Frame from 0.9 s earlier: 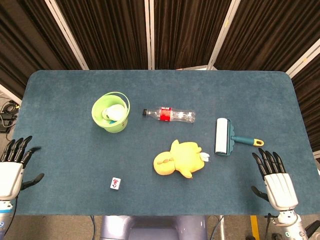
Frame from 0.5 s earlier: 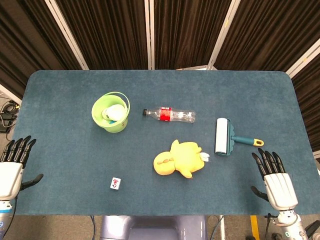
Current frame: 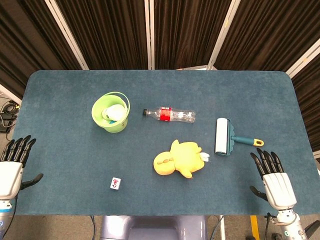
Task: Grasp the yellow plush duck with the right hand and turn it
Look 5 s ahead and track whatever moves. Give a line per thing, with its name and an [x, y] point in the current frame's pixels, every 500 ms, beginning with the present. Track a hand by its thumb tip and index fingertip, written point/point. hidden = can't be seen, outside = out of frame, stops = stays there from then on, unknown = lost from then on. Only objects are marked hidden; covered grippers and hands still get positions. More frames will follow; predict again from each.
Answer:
left robot hand: [42, 175]/[35, 139] [42, 173]/[34, 138] [41, 172]/[34, 136] [40, 172]/[33, 136] [37, 169]/[27, 134] [37, 169]/[27, 134] [38, 170]/[30, 134] stops
right robot hand: [250, 187]/[250, 153] [229, 178]/[221, 153] [206, 173]/[191, 153] [186, 170]/[170, 151] [173, 170]/[158, 152] [170, 167]/[156, 149] [178, 164]/[166, 145] [182, 163]/[171, 143] [175, 173]/[162, 155] [173, 173]/[159, 155] [183, 163]/[171, 143]

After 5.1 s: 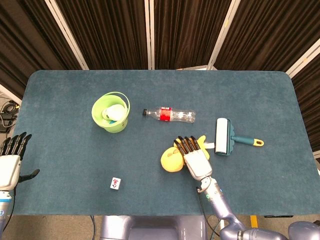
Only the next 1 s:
yellow plush duck: [186, 155] [194, 163] [193, 161]
right robot hand: [185, 161]/[174, 140] [205, 160]/[196, 140] [226, 175]/[223, 148]

